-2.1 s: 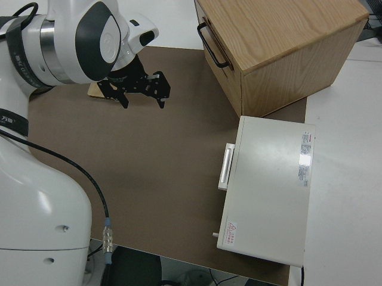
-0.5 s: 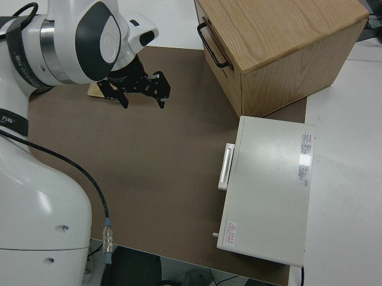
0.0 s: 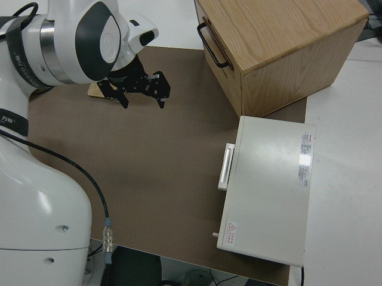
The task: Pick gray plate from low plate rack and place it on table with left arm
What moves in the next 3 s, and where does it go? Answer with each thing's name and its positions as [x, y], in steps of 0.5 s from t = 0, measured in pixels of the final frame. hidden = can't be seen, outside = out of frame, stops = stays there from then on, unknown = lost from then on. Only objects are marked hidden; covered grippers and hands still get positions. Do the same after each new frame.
gray plate: hidden hidden [38, 138] [42, 139] [46, 141] stops

